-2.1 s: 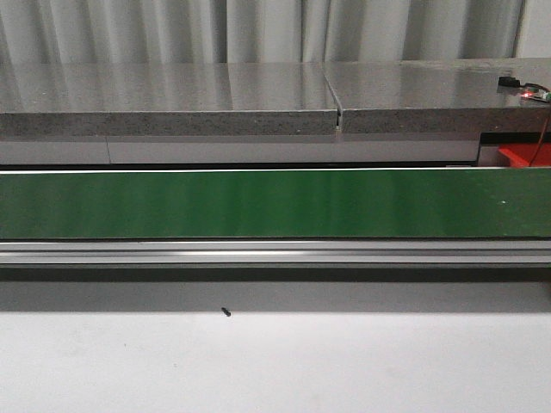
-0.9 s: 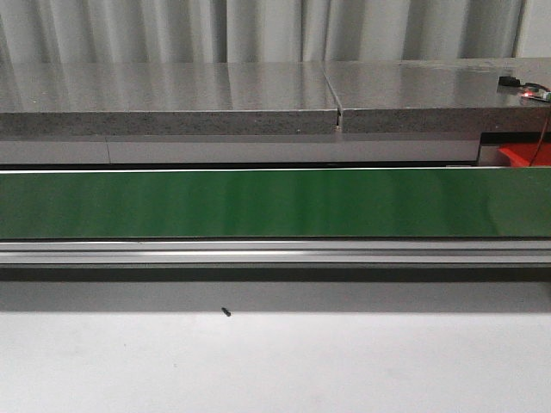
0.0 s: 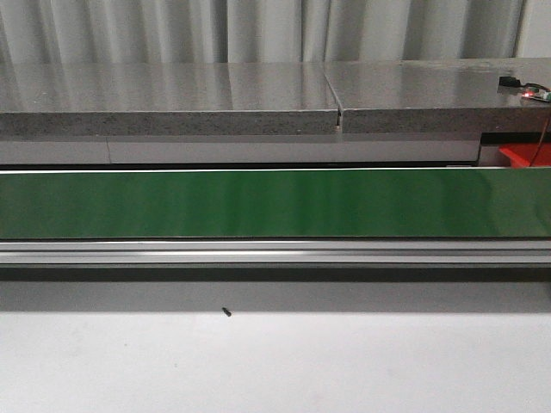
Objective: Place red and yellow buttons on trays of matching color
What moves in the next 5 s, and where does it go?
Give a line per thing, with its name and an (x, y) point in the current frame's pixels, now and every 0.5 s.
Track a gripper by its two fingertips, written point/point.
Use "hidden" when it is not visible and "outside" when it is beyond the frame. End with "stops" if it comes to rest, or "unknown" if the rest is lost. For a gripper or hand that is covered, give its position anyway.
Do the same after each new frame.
red mushroom push button: hidden hidden hidden hidden hidden hidden hidden hidden hidden (3, 179) (14, 174)

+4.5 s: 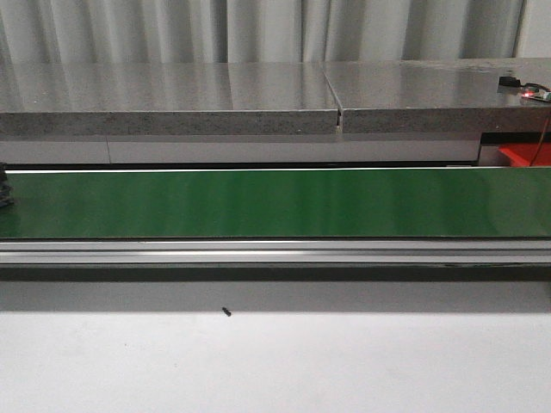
red mushroom push button: (3, 179) (14, 174) (26, 169) (51, 169) (76, 169) (100, 169) (126, 169) (153, 169) (179, 169) (205, 169) (230, 169)

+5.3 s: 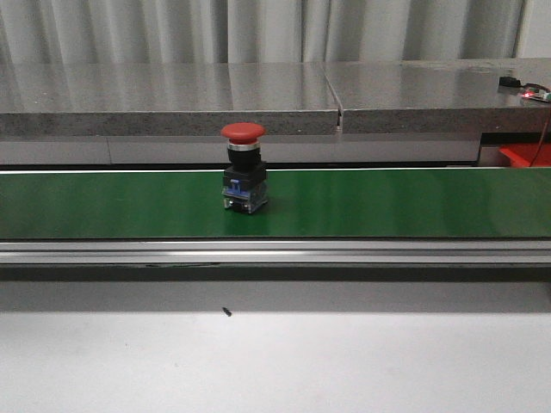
red mushroom push button: (244, 169) (270, 168) (295, 168) (320, 168) (346, 167) (372, 167) (398, 167) (416, 169) (462, 123) hidden hidden
red mushroom push button: hidden hidden hidden (7, 181) (19, 174) (32, 167) (55, 167) (78, 167) (103, 167) (127, 166) (152, 166)
robot's right gripper: outside outside outside outside outside (464, 69)/(522, 82) (398, 117)/(450, 122) (392, 153)/(429, 155) (418, 126)/(444, 130) outside outside

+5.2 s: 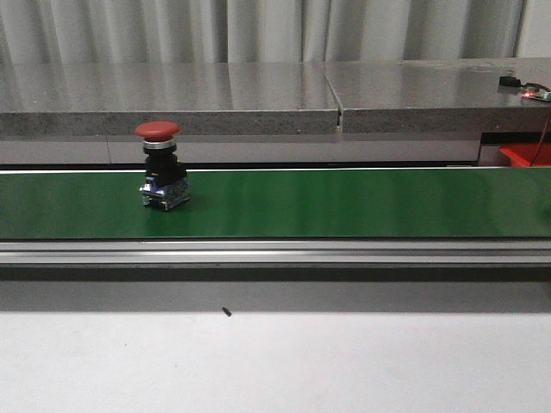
red mushroom push button: (162, 166) (188, 166) (210, 166) (233, 165) (256, 165) (279, 165) (303, 165) (330, 165) (357, 164) (384, 164) (400, 165)
robot's right gripper: outside outside outside outside outside outside (497, 116)/(540, 117) (444, 125)/(483, 120) (409, 143)/(447, 138) (392, 137)/(430, 130) (391, 160)/(418, 155)

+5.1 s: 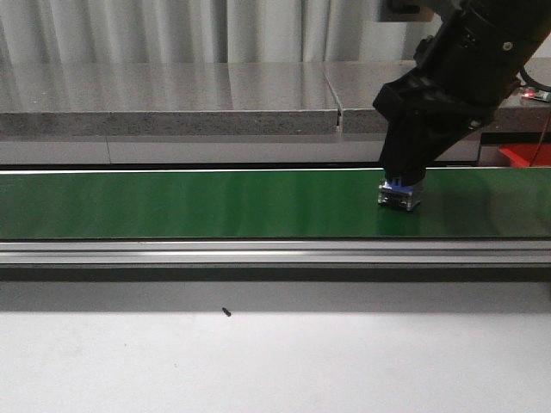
red mushroom push button: (403, 165) (450, 88) hidden hidden hidden hidden hidden hidden hidden hidden hidden
robot's right gripper: (392, 161)/(417, 155) (439, 83)/(464, 83) outside outside outside outside outside outside outside outside outside

